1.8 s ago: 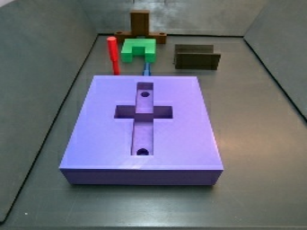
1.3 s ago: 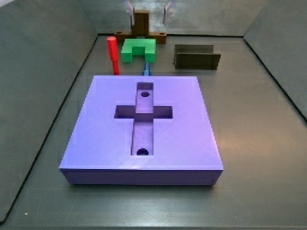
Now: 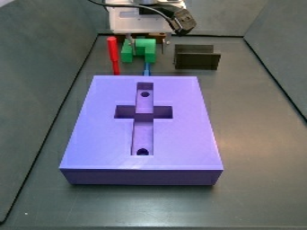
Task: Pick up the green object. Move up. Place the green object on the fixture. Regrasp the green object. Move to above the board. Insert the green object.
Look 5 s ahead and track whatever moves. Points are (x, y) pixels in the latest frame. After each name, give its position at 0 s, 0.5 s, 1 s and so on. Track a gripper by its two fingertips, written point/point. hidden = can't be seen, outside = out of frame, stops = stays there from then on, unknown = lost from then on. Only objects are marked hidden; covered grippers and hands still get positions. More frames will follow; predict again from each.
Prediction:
green U-shaped block: (139, 49) (139, 49) (139, 49) (137, 49) (137, 50) (137, 46) (137, 40) (138, 34) (145, 28) (160, 19) (171, 18)
gripper: (163, 53)/(136, 54) (162, 55)/(136, 55) (162, 58)/(135, 57) (156, 57)/(140, 57) (154, 58)/(142, 57) (155, 58)/(143, 58) (155, 57)/(143, 57) (155, 42)/(143, 41) (164, 35)/(151, 35) (181, 24)/(166, 23) (193, 20)/(178, 20)

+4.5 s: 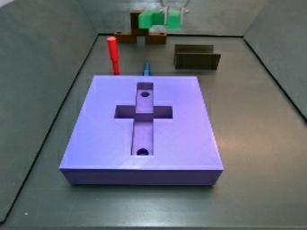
green U-shaped block: (160, 19) (171, 18) (180, 27) (189, 36) (194, 42) (200, 39) (201, 44) (202, 47) stops
gripper: (181, 24)/(166, 23) (193, 20)/(178, 20) (204, 22)/(189, 23) (211, 33)/(196, 34) (216, 39)/(201, 40) (223, 35)/(208, 36) (224, 40)/(210, 41) (224, 44)/(210, 46) (232, 44)/(201, 46) (236, 32)/(204, 33) (245, 21)/(211, 20)

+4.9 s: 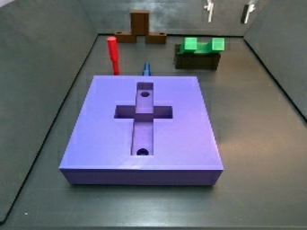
green U-shaped block: (202, 48) (202, 48) (202, 48) (202, 48) (202, 48) (202, 48) (202, 48) (202, 48) (203, 47) (205, 41) (207, 26)
gripper: (243, 22)/(210, 21) (254, 19)/(219, 18) (254, 17)/(219, 17) (250, 20)/(216, 21) (246, 27)/(213, 28) (242, 31)/(210, 32) (236, 43)/(205, 43) (232, 49)/(202, 49) (223, 49)/(210, 49) stops

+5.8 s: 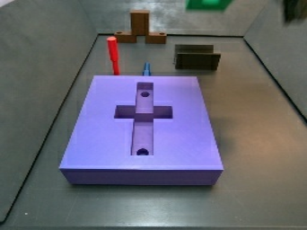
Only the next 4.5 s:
green U-shaped block: (210, 1) hidden hidden hidden hidden (118, 2) (126, 18) (141, 45) (143, 70) (144, 81)
gripper: outside outside outside outside outside outside outside (184, 33)/(155, 35) (181, 60)/(155, 61) (181, 70)/(157, 71)

